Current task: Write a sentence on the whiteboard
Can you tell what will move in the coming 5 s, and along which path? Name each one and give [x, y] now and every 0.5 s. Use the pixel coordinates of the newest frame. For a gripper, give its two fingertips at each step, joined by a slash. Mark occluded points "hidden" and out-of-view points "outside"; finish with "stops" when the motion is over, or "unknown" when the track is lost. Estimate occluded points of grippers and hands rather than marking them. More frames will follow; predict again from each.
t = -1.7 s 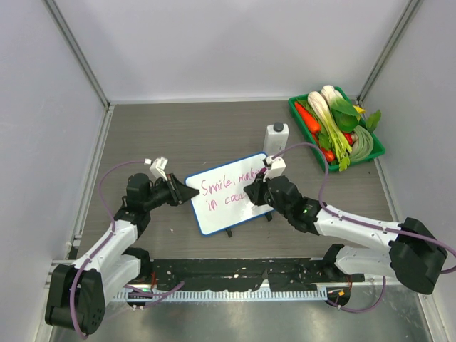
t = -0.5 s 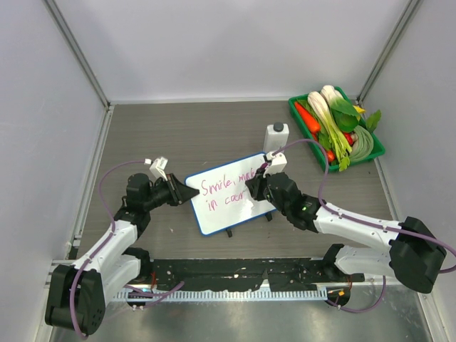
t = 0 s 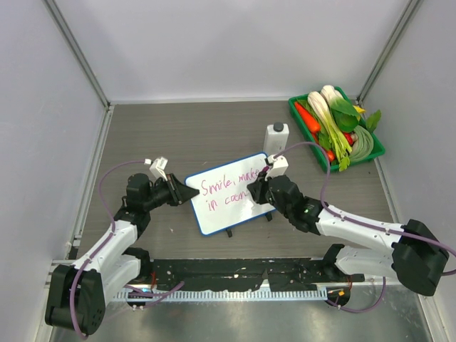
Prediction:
white marker with magenta cap: [257, 182] [258, 181] [260, 177] [259, 177] [259, 177] [263, 176] [264, 175] [261, 175] [260, 176] [261, 180] [263, 181]

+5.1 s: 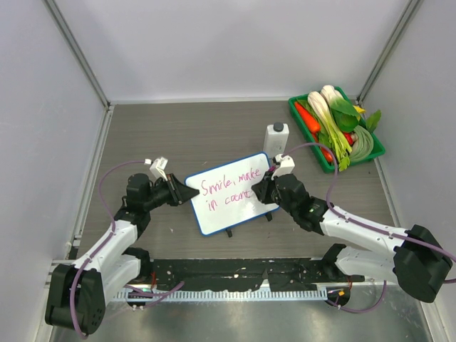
white marker with magenta cap: [263, 181] [265, 177] [267, 174] [267, 174] [268, 176] [266, 177] [265, 178] [265, 179] [273, 172] stops
robot's left gripper: [195, 191]/[197, 191] [195, 191]/[197, 191] [195, 191]/[197, 191] [195, 191]/[197, 191] [195, 191]/[197, 191] [195, 191]/[197, 191] [195, 191]/[197, 191] [195, 191]/[197, 191] [195, 191]/[197, 191] [194, 191]/[197, 191] [184, 191]/[196, 190]
robot's right gripper: [255, 186]/[257, 186] [257, 182]/[259, 182] [258, 178]/[260, 178] [258, 178]/[260, 178] [259, 181]/[262, 181] [258, 183]/[260, 183] [257, 183]/[260, 183] [258, 183]/[260, 183] [262, 177]/[264, 177] stops

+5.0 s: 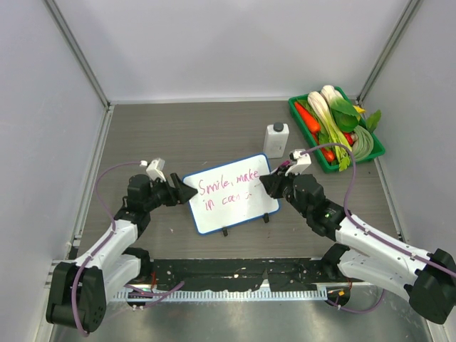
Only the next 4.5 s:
white marker with magenta cap: [274, 172] [274, 172] [279, 174] [285, 176] [288, 189] [289, 204] stops
robot's left gripper: [183, 191]/[196, 190] [179, 192]/[196, 190] [178, 192]/[195, 191] [175, 190]/[192, 190] [174, 192]/[191, 191] [174, 192]/[191, 191] [174, 192]/[191, 192] [174, 192]/[191, 192] [174, 191]/[191, 190] [170, 176]/[187, 171]
robot's right gripper: [262, 177]/[264, 177] [263, 178]/[265, 178] [267, 178]/[269, 178] [279, 177]/[281, 177] [289, 196]/[292, 196] [287, 209]/[290, 210] [284, 212]/[288, 213] [281, 206]/[296, 208] [285, 194]/[302, 197] [288, 178]/[309, 182]

